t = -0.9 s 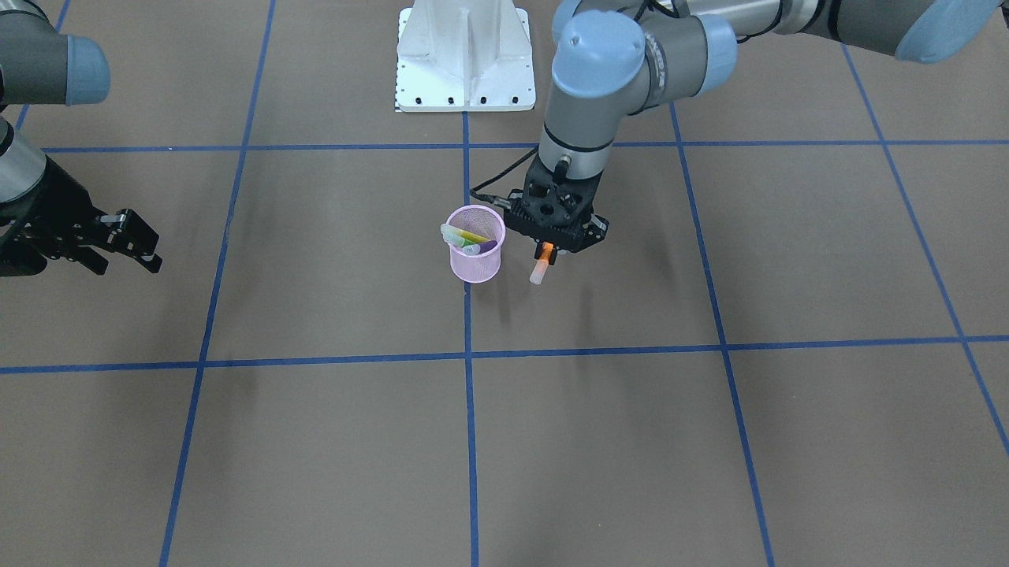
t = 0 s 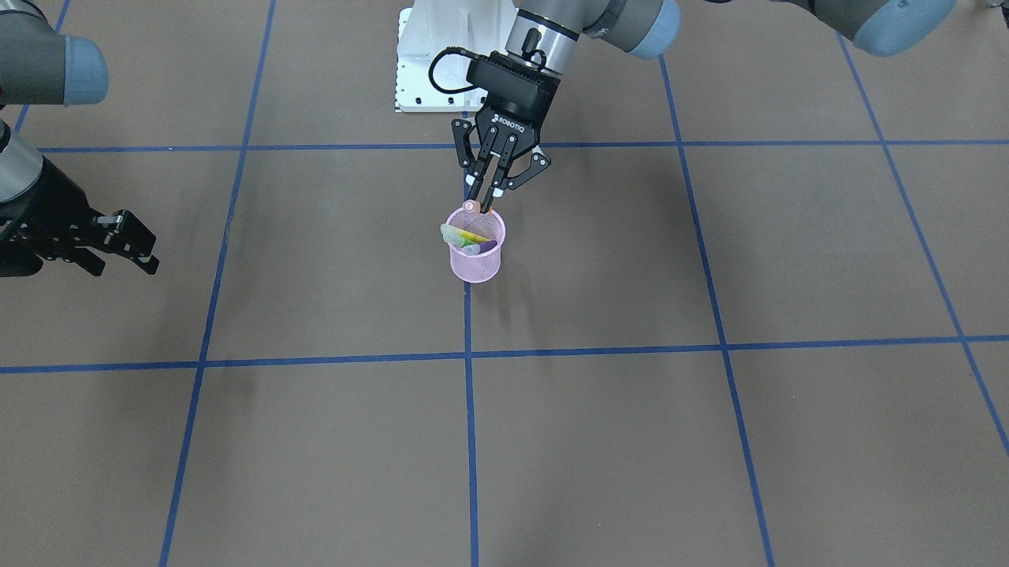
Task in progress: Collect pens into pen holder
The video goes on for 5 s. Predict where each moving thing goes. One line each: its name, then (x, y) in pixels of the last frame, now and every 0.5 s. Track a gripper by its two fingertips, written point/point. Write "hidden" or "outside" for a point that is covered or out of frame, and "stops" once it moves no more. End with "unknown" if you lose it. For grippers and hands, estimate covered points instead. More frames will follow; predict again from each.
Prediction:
orange highlighter pen: (478, 206) (474, 206) (472, 208) (473, 216) (472, 231) stops
robot's left gripper: (482, 213)/(471, 208) (474, 204)/(464, 200) (475, 211)/(465, 207) (475, 215)/(464, 210) (490, 219)/(451, 202) (517, 232)/(469, 213) (624, 280)/(574, 266) (794, 326)/(742, 314) (919, 299)/(870, 292) outside/(952, 284) outside/(1001, 273)
robot's right gripper: (155, 270)/(104, 271) (153, 270)/(102, 271) (152, 270)/(102, 272) (152, 271)/(102, 272) (152, 272)/(101, 273) (148, 274)/(94, 274) (103, 275)/(37, 275) outside outside outside outside

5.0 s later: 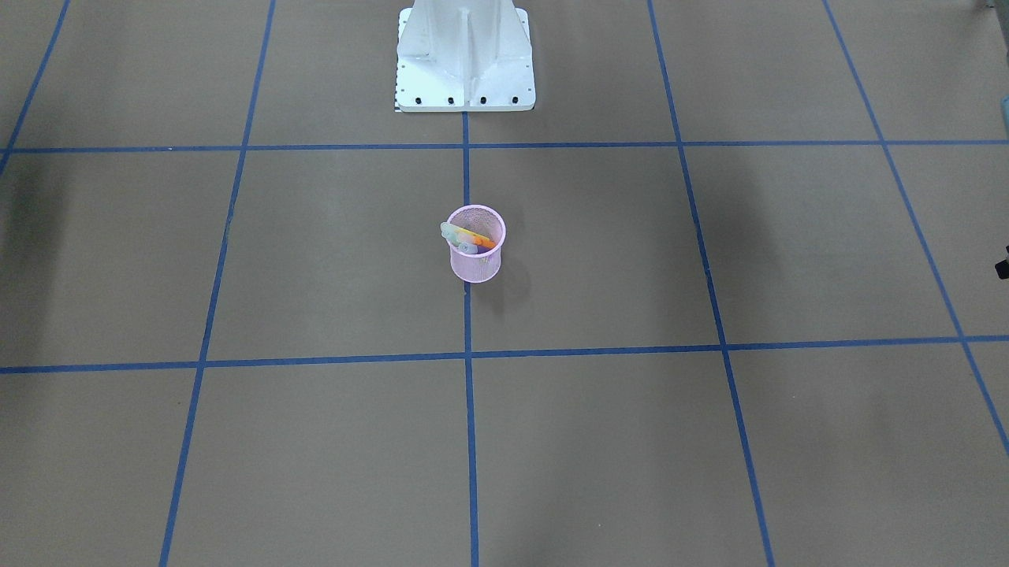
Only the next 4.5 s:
robot's left gripper: outside/(1000, 274) outside outside outside/(1004, 177) stops

